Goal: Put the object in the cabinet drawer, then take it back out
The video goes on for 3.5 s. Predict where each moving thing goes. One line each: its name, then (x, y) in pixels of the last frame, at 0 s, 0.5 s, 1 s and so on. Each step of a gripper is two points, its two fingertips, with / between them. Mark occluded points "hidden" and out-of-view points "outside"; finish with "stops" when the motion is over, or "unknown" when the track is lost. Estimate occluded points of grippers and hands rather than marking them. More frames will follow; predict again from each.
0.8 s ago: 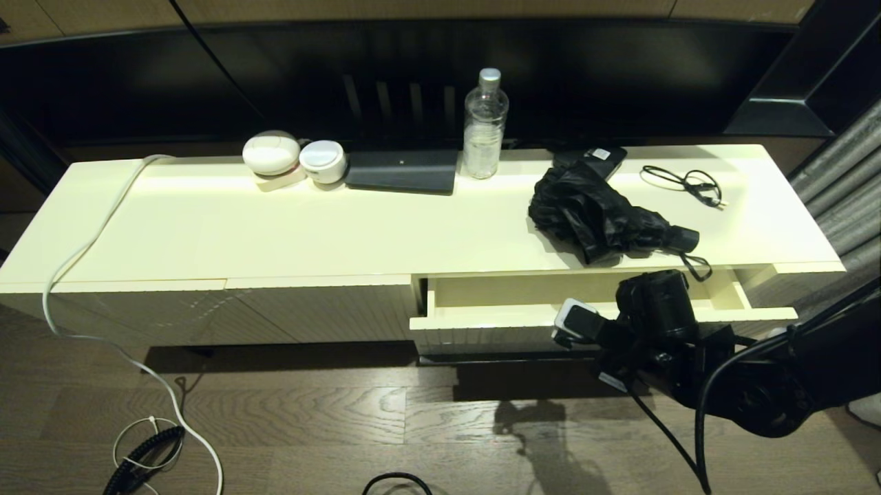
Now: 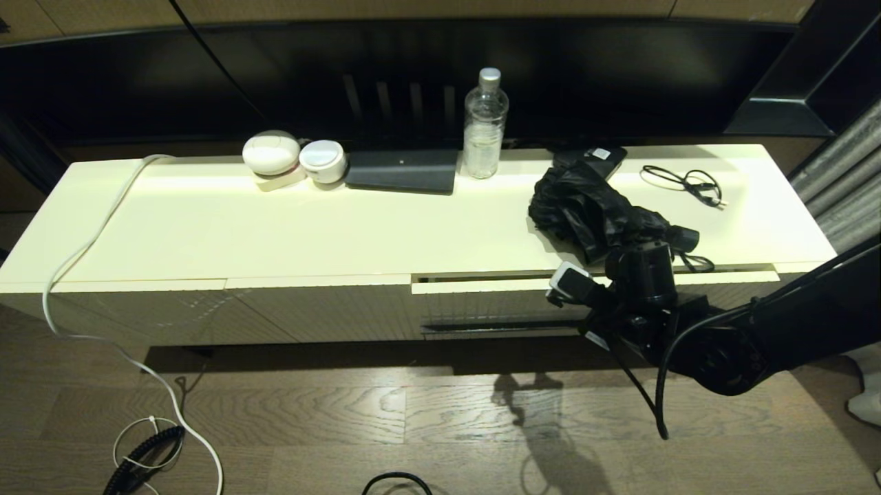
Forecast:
robot's right gripper: (592, 296)/(593, 295) (590, 278)/(591, 278) (622, 282)/(623, 281) (785, 292)/(787, 290) outside outside outside outside

